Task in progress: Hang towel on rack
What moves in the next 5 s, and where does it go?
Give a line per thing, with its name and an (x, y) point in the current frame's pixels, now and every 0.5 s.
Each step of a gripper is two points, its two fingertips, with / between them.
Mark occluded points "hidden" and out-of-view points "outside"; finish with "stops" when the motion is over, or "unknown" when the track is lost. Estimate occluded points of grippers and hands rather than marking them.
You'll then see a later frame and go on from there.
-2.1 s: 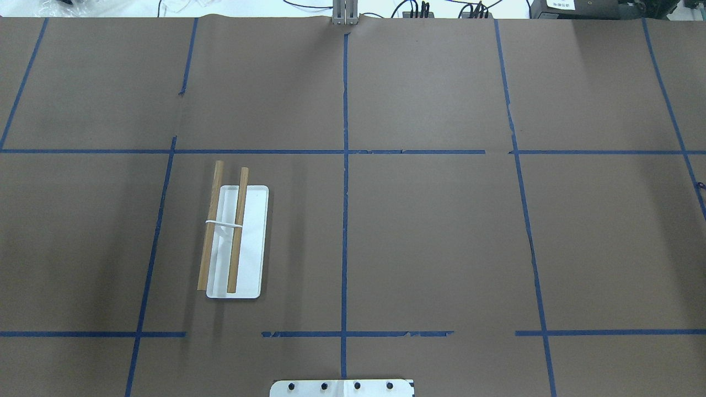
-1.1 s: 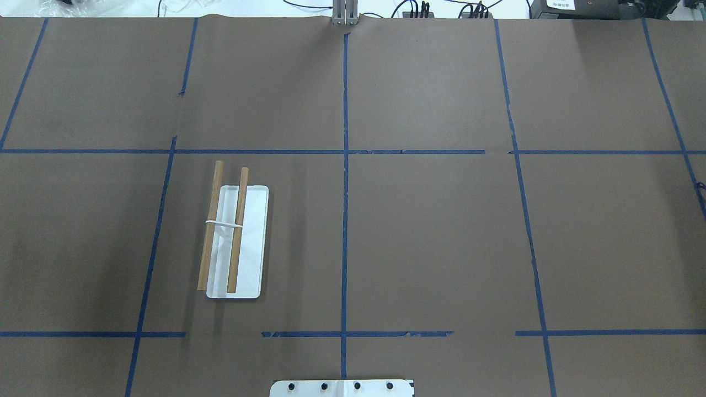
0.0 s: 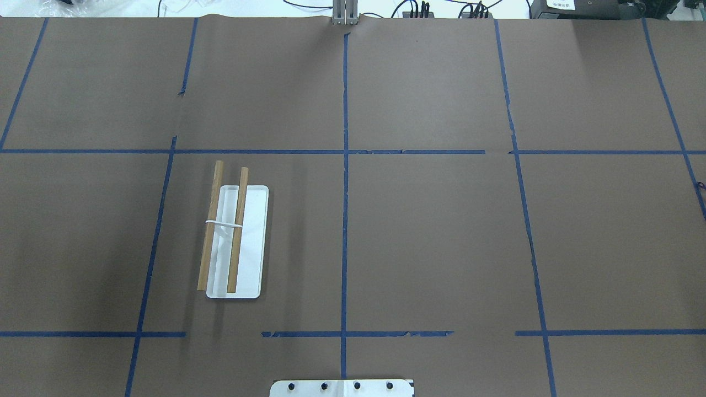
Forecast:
purple towel: (703, 185) (703, 197) (701, 176) (686, 109) (616, 71) (489, 85) (402, 109) (380, 119) (366, 128) (352, 136) (351, 138)
robot's left gripper: outside outside outside outside (27, 33)/(68, 36) (140, 50)/(180, 32) (222, 94)/(257, 62) (288, 131)/(323, 95) (310, 130)/(345, 92) (319, 131)/(349, 100) (332, 123)/(341, 113)
robot's right gripper: outside outside outside outside (623, 36)/(626, 36) (500, 63)/(504, 63) (415, 91)/(420, 92) (376, 116)/(381, 117) (367, 123)/(372, 124) stops

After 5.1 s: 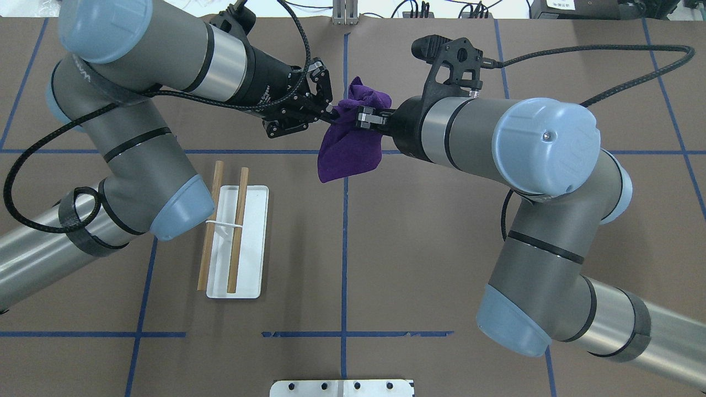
purple towel: (351, 138) (343, 150) (335, 164) (349, 167) (341, 203) (313, 232) (251, 221) (219, 202) (222, 205) (236, 214) (236, 214)
robot's left gripper: (336, 119)/(337, 118) (336, 117)/(337, 117) (336, 113)/(336, 112) (339, 108)/(339, 107) (333, 119)/(334, 118) (285, 175)/(286, 175) (182, 169)/(182, 168) (112, 157)/(113, 156) (111, 169)/(115, 166) (74, 191)/(122, 170) (32, 172)/(93, 170)
robot's right gripper: (363, 120)/(368, 121) (355, 123)/(380, 127) (381, 143)/(428, 146) (464, 169)/(515, 159) (591, 166)/(645, 149) (705, 157)/outside outside outside outside outside outside

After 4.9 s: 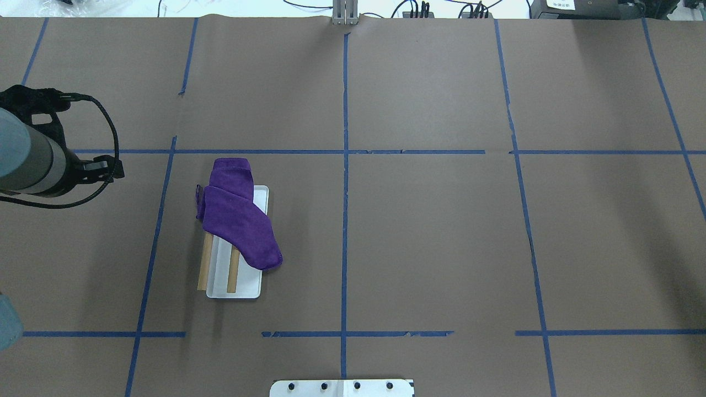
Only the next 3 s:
robot's left gripper: (47, 185)/(107, 176) outside/(30, 135) outside outside stops

